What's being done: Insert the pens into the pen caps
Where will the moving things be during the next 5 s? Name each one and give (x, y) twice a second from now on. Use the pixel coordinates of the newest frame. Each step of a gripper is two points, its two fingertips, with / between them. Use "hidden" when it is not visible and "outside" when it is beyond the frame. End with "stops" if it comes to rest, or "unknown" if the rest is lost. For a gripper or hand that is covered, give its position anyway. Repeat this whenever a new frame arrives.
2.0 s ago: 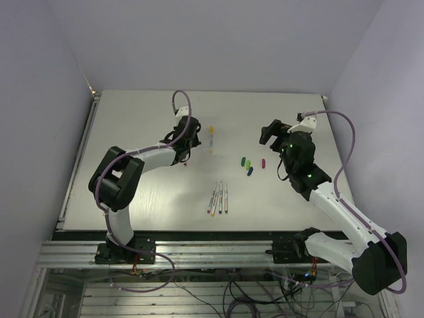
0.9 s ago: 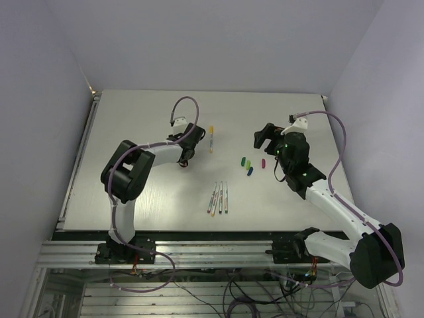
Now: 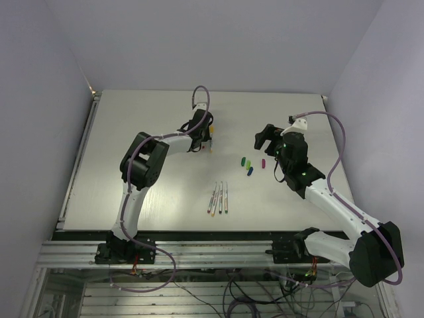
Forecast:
white pen with magenta end: (212, 197) (212, 197) (212, 197) (212, 197) (212, 197) (212, 197) (210, 197) hidden (215, 189) (210, 175) (208, 169)
robot's left gripper: (207, 135)/(207, 135) (206, 136)/(209, 136) (203, 138)/(208, 138) (197, 134)/(205, 134) (203, 169)/(211, 171) (204, 187)/(213, 191) (204, 196)/(213, 200) (206, 196)/(208, 197) (205, 195)/(205, 195) (207, 172)/(207, 172) (207, 169)/(207, 169)
robot's right gripper: (257, 134)/(277, 139) (257, 135)/(277, 140) (256, 135)/(276, 140) (257, 134)/(277, 139) (260, 140)/(281, 147) (261, 145)/(279, 152) (262, 145)/(280, 152) (262, 145)/(280, 153) (263, 153)/(278, 159) (262, 162)/(274, 166) (261, 166)/(272, 169)

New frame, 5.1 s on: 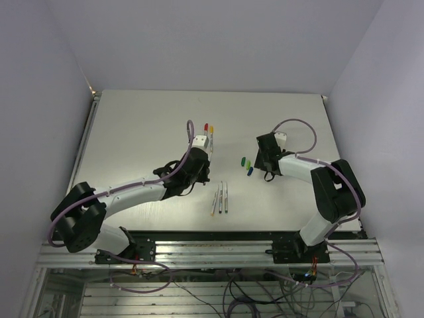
white pen with magenta end: (209, 169) (210, 171) (214, 169) (229, 162) (243, 158) (244, 157) (245, 155) stops
magenta pen cap: hidden hidden hidden hidden (256, 132) (254, 131) (254, 130) (253, 131) (251, 134) (247, 137) (245, 137)
robot's left gripper: (208, 170)/(208, 170) (210, 172)/(210, 172) (211, 173)/(211, 173) (231, 164)/(231, 164) (243, 161)/(243, 161) (245, 160)/(245, 160) (245, 158)/(245, 158) (245, 158)/(245, 158) (244, 157)/(244, 157) (245, 155)/(245, 155) (243, 153)/(243, 153)
robot's right gripper: (260, 164)/(271, 167) (261, 162)/(268, 164) (262, 161)/(264, 161) (259, 134)/(261, 135) (257, 129)/(258, 129) (255, 126)/(256, 127) (254, 127)/(255, 127) (254, 127)/(255, 128) (253, 130)/(253, 130) (248, 135)/(248, 135) (245, 136)/(246, 136)

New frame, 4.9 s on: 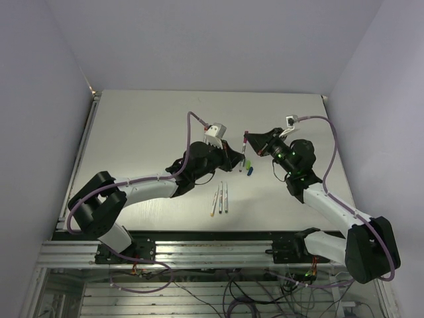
white pen with magenta end: (243, 154) (242, 150) (233, 143) hidden hidden (219, 141) stops
magenta pen cap: (246, 137) (244, 134) (234, 127) hidden hidden hidden hidden hidden (220, 131) stops
robot's left gripper: (243, 154)/(243, 154) (242, 151)/(242, 151) (234, 145)/(234, 145) (226, 139)/(226, 139) (221, 140)/(221, 140) (218, 142)/(221, 143) (218, 138)/(224, 139) (219, 139)/(225, 140) (213, 168)/(218, 170) (214, 185)/(219, 187) (210, 193)/(216, 195)
robot's right gripper: (245, 136)/(246, 136) (244, 133)/(245, 133) (251, 127)/(259, 127) (265, 128)/(274, 130) (263, 133)/(273, 135) (261, 135)/(270, 137) (261, 136)/(270, 138) (263, 139)/(271, 141) (259, 147)/(267, 149) (258, 149)/(266, 152) (257, 150)/(265, 153)

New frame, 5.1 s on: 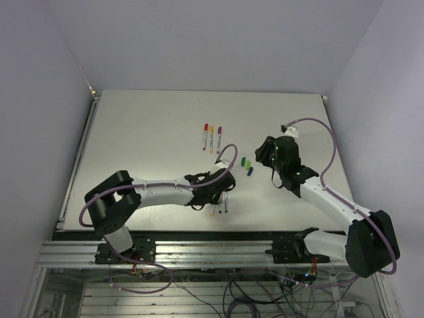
white pen with yellowish end: (216, 200) (216, 200) (214, 200) (212, 199) (199, 176) stops
robot's left gripper: (210, 193)/(216, 196) (212, 195)/(217, 198) (211, 200)/(216, 203) (212, 201)/(212, 201) (197, 176)/(197, 176) stops
robot's right gripper: (257, 151)/(265, 153) (256, 150)/(264, 152) (256, 150)/(264, 152) (254, 155)/(262, 157) (250, 157)/(256, 158) (249, 161)/(254, 161) (247, 161)/(252, 162) (247, 163)/(251, 164) (248, 162)/(252, 163) stops

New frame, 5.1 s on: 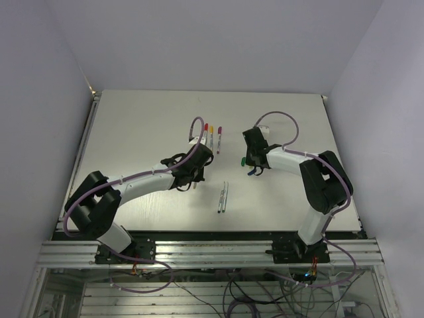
white pen with yellowish end: (199, 173) (210, 164) (229, 166) (234, 164) (240, 162) stops
light green pen cap: (250, 164) hidden (253, 139) (251, 138) (249, 136) (247, 137) stops
robot's left gripper: (198, 173)/(198, 173) (209, 165)/(209, 165) (230, 167)/(230, 167) (239, 164)/(239, 164) stops
robot's right gripper: (251, 161)/(253, 161) (258, 144)/(260, 145) (254, 133)/(255, 133) (251, 130)/(252, 130) (250, 131)/(250, 131) (248, 131)/(249, 132) stops

